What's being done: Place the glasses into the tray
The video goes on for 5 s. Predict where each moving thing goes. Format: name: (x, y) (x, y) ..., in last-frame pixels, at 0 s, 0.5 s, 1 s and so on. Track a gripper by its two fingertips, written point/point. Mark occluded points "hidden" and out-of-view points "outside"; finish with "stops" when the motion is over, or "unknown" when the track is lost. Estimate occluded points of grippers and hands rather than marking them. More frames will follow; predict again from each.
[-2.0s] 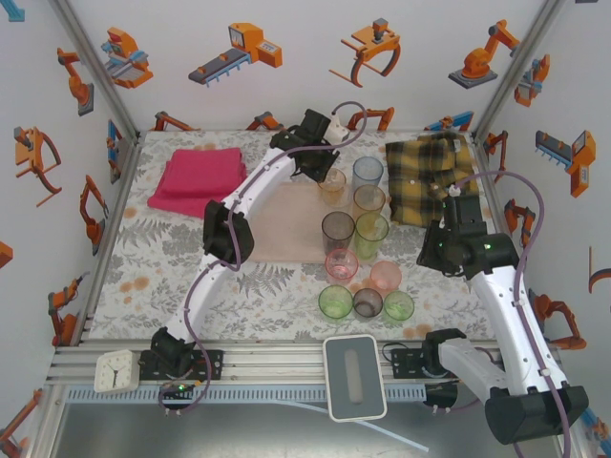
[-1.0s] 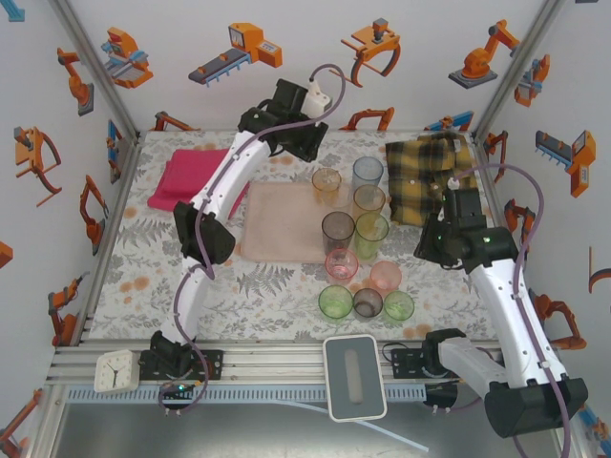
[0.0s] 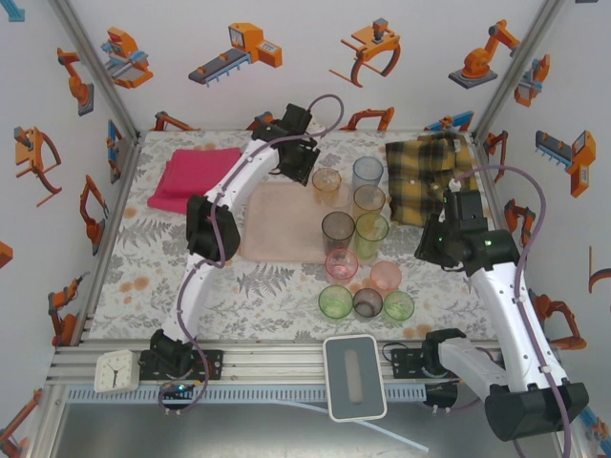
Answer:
robot's left gripper: (299, 181)/(305, 184) (305, 189)/(312, 193) (307, 186)/(316, 191) (290, 184)/(299, 190) (266, 175)/(282, 187) (259, 234)/(273, 251) (268, 241)/(280, 258) (258, 226)/(273, 242) (248, 217)/(265, 232) (239, 212)/(258, 226) (236, 210)/(254, 224)
robot's right gripper: (419, 256)/(427, 259) (418, 259)/(427, 262) (418, 259)/(427, 262) (417, 256)/(426, 259) (415, 248)/(424, 250) (419, 252)/(428, 254) (410, 268)/(419, 271) (403, 274)/(413, 277) (398, 270)/(407, 273) stops

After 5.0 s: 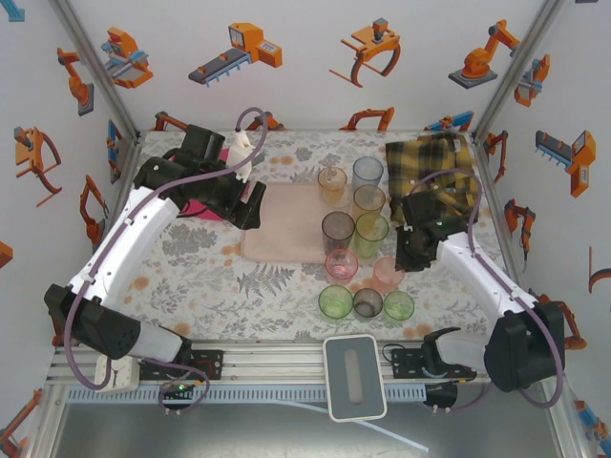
salmon pink glass: (387, 274) (388, 269) (396, 266) (408, 259) (411, 229) (352, 208) (309, 206) (289, 215) (291, 227) (293, 235) (295, 238)
robot's left gripper: (236, 210)/(254, 224) (235, 210)/(254, 223) (231, 209)/(251, 221) (229, 207)/(249, 220) (223, 205)/(244, 217) (210, 201)/(233, 211) (197, 200)/(221, 207) (195, 202)/(219, 209) stops
robot's right gripper: (399, 271)/(403, 271) (404, 271)/(404, 271) (412, 269)/(412, 269) (425, 263)/(425, 263) (432, 232)/(432, 232) (375, 198)/(375, 198) (321, 203)/(321, 203) (304, 211)/(304, 211) (307, 220)/(307, 220) (308, 228)/(308, 228) (309, 231)/(309, 231)

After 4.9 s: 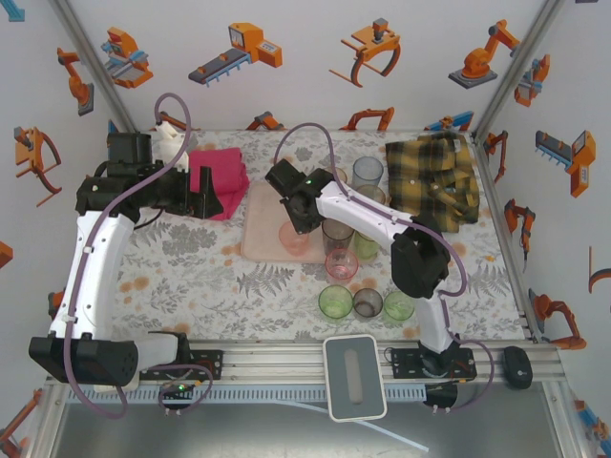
robot's left gripper: (194, 204)/(218, 210) (194, 205)/(218, 210) (194, 204)/(218, 209) (194, 204)/(218, 209) (194, 204)/(217, 209) (193, 204)/(217, 208) (193, 205)/(217, 209) (192, 205)/(216, 209) (192, 206)/(216, 209) (193, 205)/(217, 209) (230, 208)/(252, 224)
robot's right gripper: (309, 232)/(309, 232) (310, 232)/(310, 232) (310, 232)/(313, 231) (307, 227)/(313, 224) (309, 224)/(313, 222) (303, 224)/(304, 224) (304, 231)/(305, 231) (310, 231)/(311, 230) (311, 229)/(313, 228) (305, 224)/(309, 221) (314, 199)/(322, 196)

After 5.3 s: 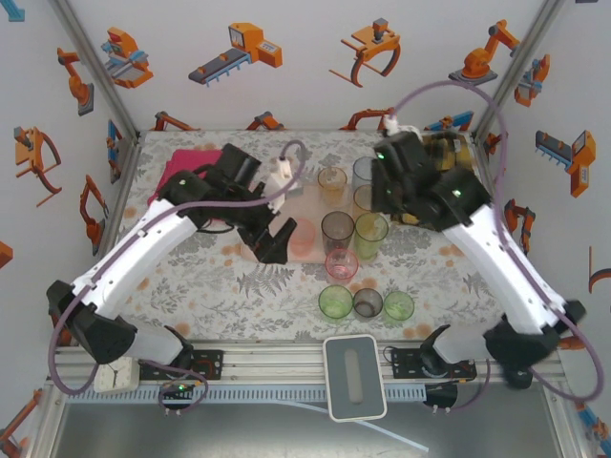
short green glass: (335, 302) (335, 303) (335, 303) (335, 304) (335, 305) (331, 306) (327, 308) (323, 307) (314, 305) (297, 297) (282, 262)
robot's left gripper: (267, 235)/(283, 259) (304, 272)/(320, 295) (309, 277)/(325, 298) (312, 286)/(324, 302) (314, 291)/(320, 299) (316, 293)/(319, 297) (317, 295)/(317, 295) (314, 291)/(314, 291) (306, 290)/(306, 290) (294, 284)/(294, 284) (275, 254)/(275, 254)
robot's right gripper: (377, 202)/(388, 202) (420, 247)/(431, 250) (422, 256)/(433, 259) (422, 260)/(433, 264) (422, 262)/(433, 266) (421, 263)/(432, 266) (420, 263)/(432, 266) (419, 261)/(430, 264) stops

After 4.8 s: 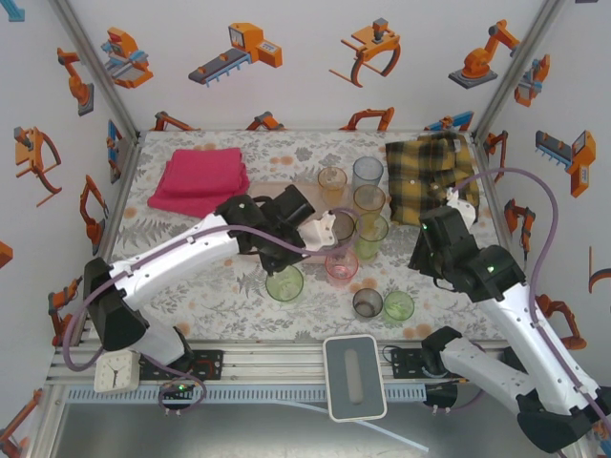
short green glass: (284, 284) (278, 229) (278, 191) (283, 182) (291, 190) (300, 200) stops
robot's left gripper: (279, 268)/(279, 268) (268, 216)/(268, 216) (264, 174)/(264, 174) (272, 175)/(272, 175) (281, 183)/(281, 183) (289, 193)/(289, 193) (289, 195)/(289, 195) (290, 198)/(290, 198) (289, 197)/(291, 198) (287, 194)/(291, 198) (276, 178)/(287, 187)
robot's right gripper: (416, 260)/(427, 264) (415, 260)/(426, 263) (412, 258)/(423, 262) (409, 256)/(421, 259) (406, 257)/(417, 260) stops

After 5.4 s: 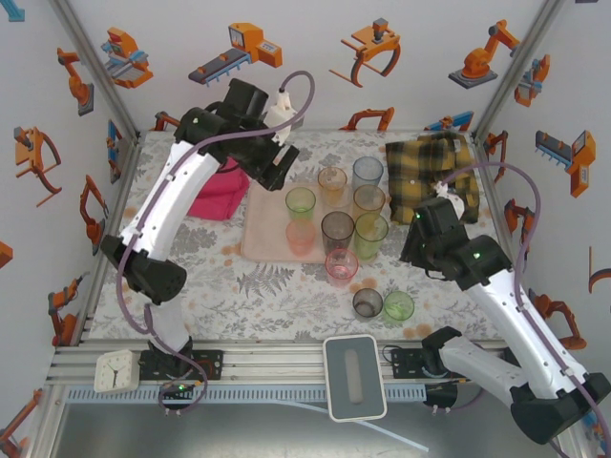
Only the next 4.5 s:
robot's left gripper: (261, 171)/(278, 186) (290, 235)/(304, 257) (304, 244)/(320, 265) (317, 256)/(332, 275) (327, 263)/(339, 283) (330, 265)/(339, 287) (332, 269)/(339, 292) (332, 270)/(338, 293) (333, 269)/(338, 291) (334, 274)/(337, 292)
robot's right gripper: (407, 255)/(418, 258) (412, 255)/(423, 258) (413, 255)/(425, 259) (416, 259)/(427, 263) (417, 263)/(428, 267) (423, 264)/(435, 268) (437, 262)/(449, 267) (440, 265)/(453, 270) stops

